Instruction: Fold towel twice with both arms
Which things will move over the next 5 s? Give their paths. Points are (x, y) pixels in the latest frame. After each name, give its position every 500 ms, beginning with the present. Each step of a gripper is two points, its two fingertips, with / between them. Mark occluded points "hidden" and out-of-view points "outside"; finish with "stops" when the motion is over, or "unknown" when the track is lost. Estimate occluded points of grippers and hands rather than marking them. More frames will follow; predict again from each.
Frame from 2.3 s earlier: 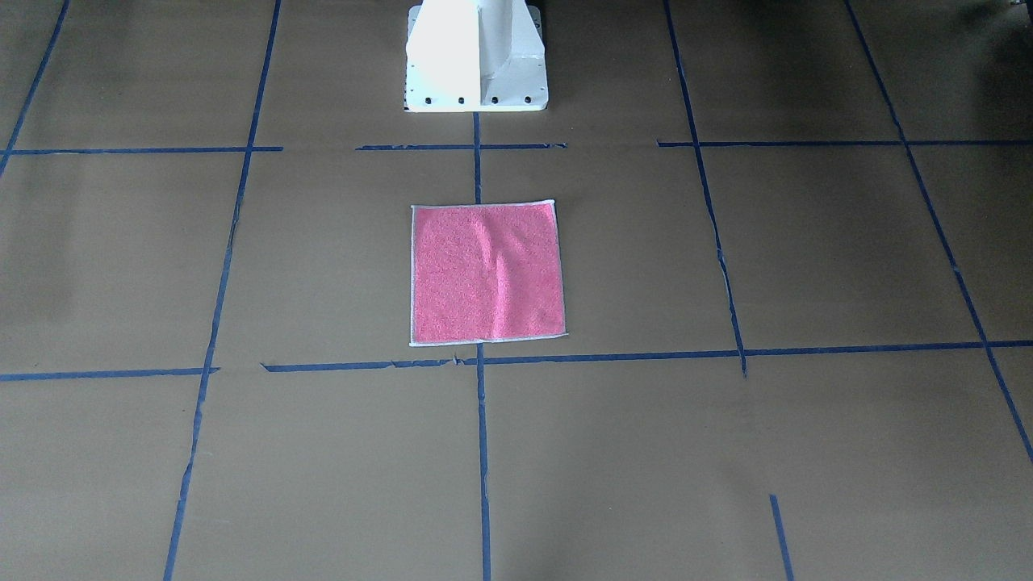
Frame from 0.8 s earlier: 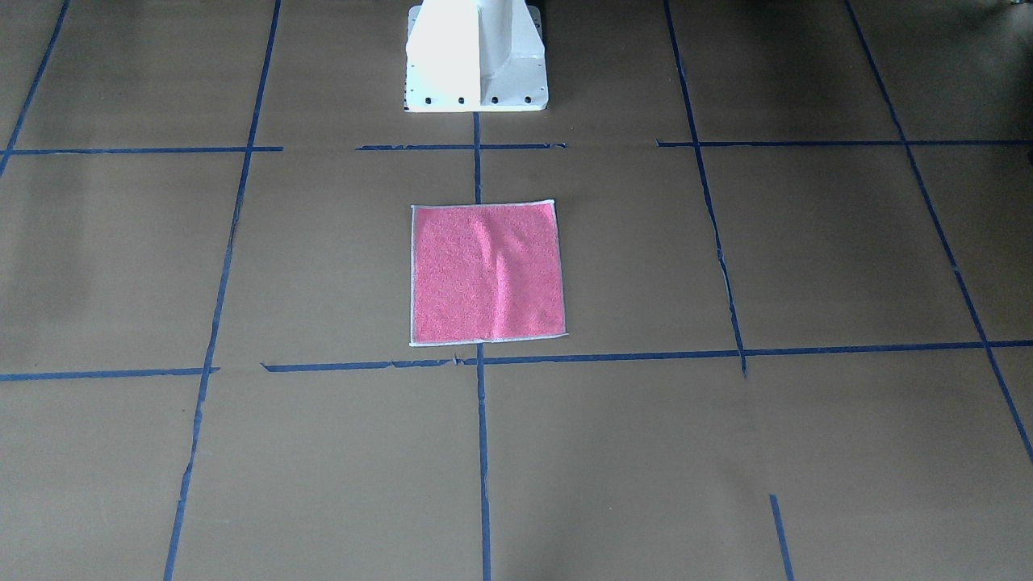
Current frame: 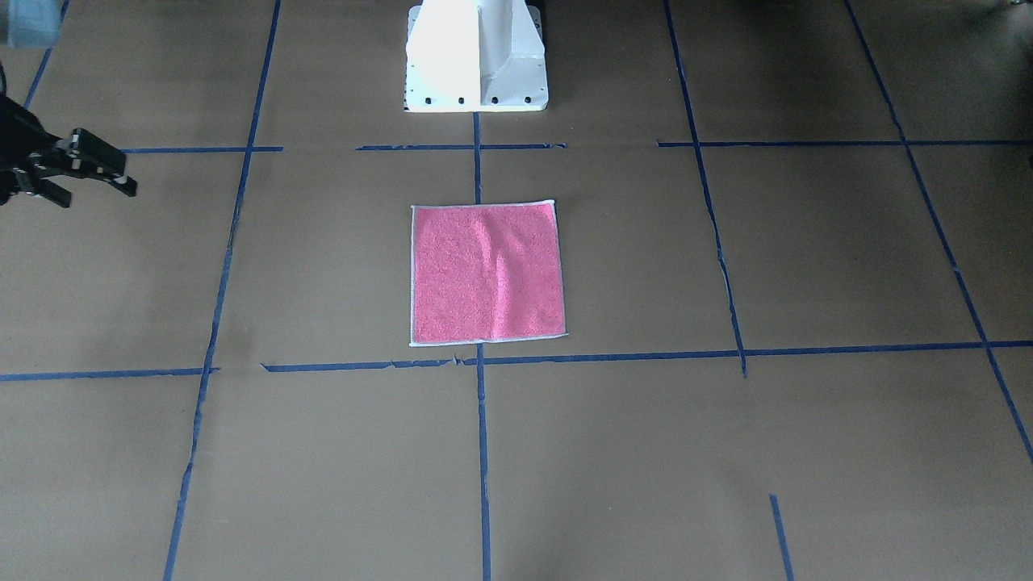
robot's left gripper: outside/(1031, 164) outside outside outside outside outside outside outside outside/(1031, 169) (996, 202)/(950, 200) (841, 221)/(799, 227)
robot's right gripper: (132, 191)/(71, 201) (333, 185)/(276, 184) (420, 184)/(370, 175) (433, 200)/(387, 187) (439, 205)/(395, 191) (438, 212)/(395, 197) (438, 214)/(402, 202) (435, 216)/(405, 205) (422, 210)/(422, 210) stops

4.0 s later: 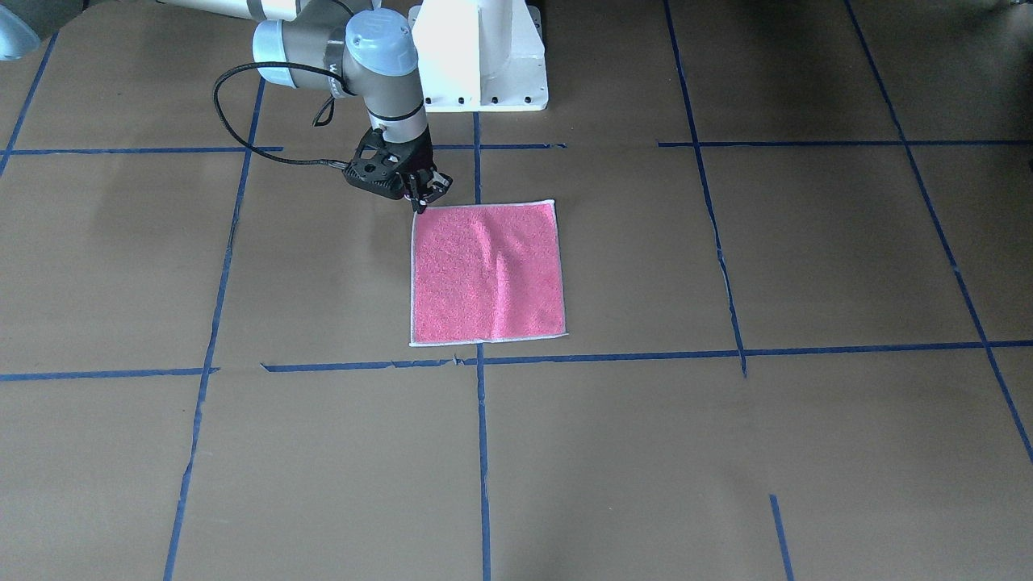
robot's left gripper: outside/(1031, 169) (996, 202)/(950, 200) (841, 221)/(799, 227) (685, 211)/(647, 226) (588, 190)/(549, 209) (566, 183)/(530, 201) (560, 185)/(525, 203) (558, 188)/(526, 204) (551, 190)/(528, 201) (546, 193)/(532, 200) (543, 195)/(535, 199)

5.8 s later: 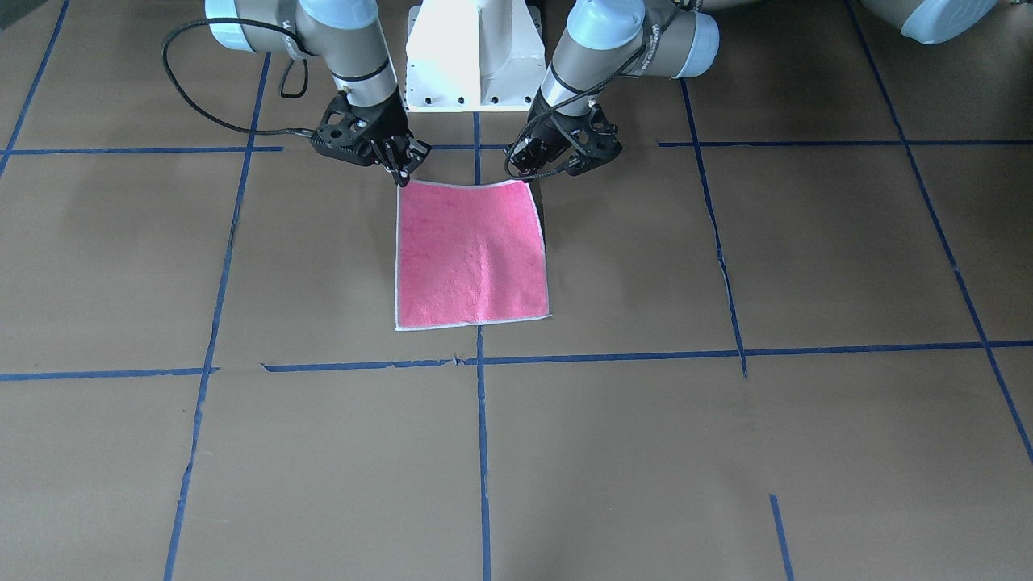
pink and grey towel: (471, 255) (466, 259) (462, 263) (462, 270) (462, 278) stops
robot's left gripper: (525, 179)/(524, 179) (524, 179)/(523, 179) (531, 214)/(531, 215) (528, 254)/(528, 254) (531, 268)/(531, 268) (530, 282)/(528, 283) (539, 278)/(513, 291) (542, 255)/(510, 272) (544, 232)/(518, 254) stops
robot's right gripper: (406, 184)/(405, 184) (401, 173)/(400, 173) (396, 222)/(396, 222) (394, 263)/(394, 263) (392, 277)/(392, 277) (395, 287)/(394, 286) (404, 286)/(383, 275) (405, 271)/(356, 248) (381, 264)/(331, 242) (369, 257)/(319, 236) (367, 256)/(317, 235)

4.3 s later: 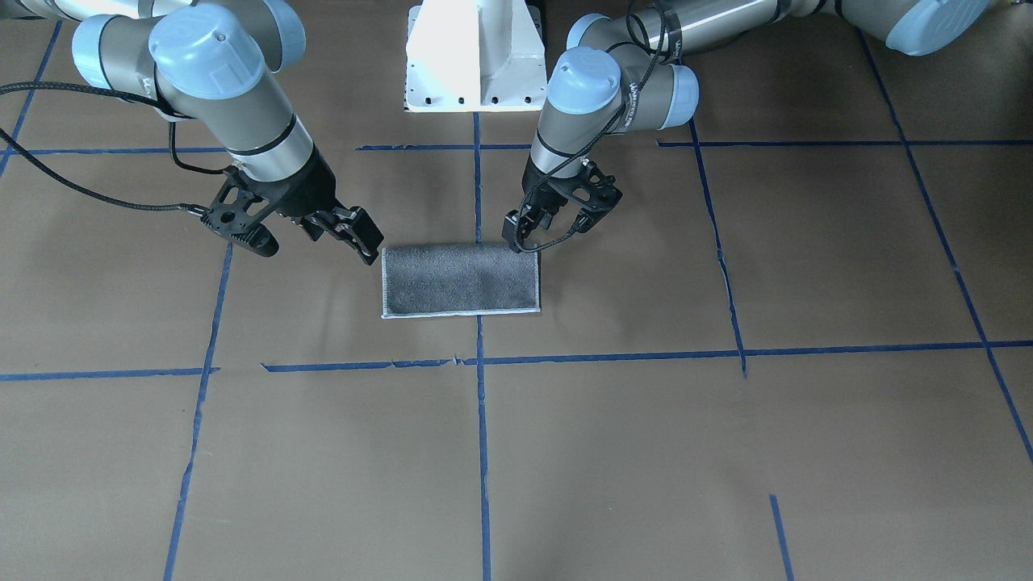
pink and grey towel: (462, 279) (462, 279) (462, 279) (462, 279) (462, 279) (459, 281) (446, 281) (427, 280) (413, 281) (400, 285) (395, 286)
robot's left gripper: (541, 227)/(515, 249) (541, 229)/(516, 250) (543, 236)/(519, 256) (544, 242)/(524, 259) (536, 250)/(530, 255) (533, 259)/(533, 259) (497, 260)/(496, 260) (430, 246)/(429, 246) (387, 251)/(386, 251) (363, 271)/(346, 273) (387, 256)/(332, 257)
robot's right gripper: (372, 260)/(322, 238) (366, 256)/(316, 235) (369, 256)/(319, 234) (371, 255)/(321, 235) (374, 254)/(323, 234) (373, 253)/(322, 232) (321, 253)/(271, 231) (278, 255)/(227, 234) (271, 256)/(221, 234) (244, 249)/(195, 227) (234, 247)/(185, 224)

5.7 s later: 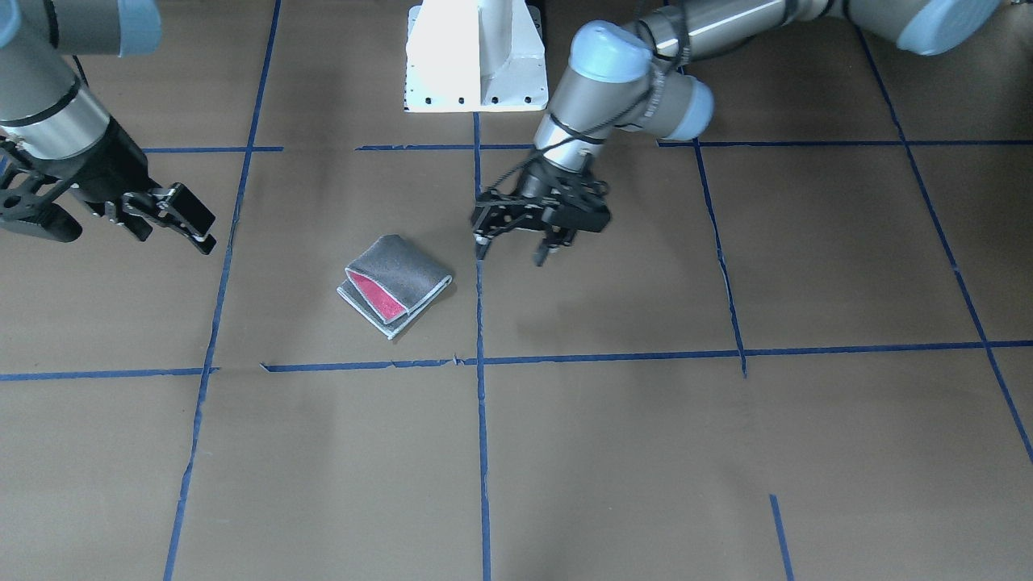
robot's left gripper: (527, 263)/(474, 257) (690, 297)/(637, 289) (852, 290)/(796, 276) (991, 249)/(933, 233) outside/(980, 202) outside/(1027, 175) outside outside outside outside outside
robot's right gripper: (211, 248)/(152, 236) (116, 248)/(50, 246) (4, 245)/outside outside outside outside outside outside outside outside outside

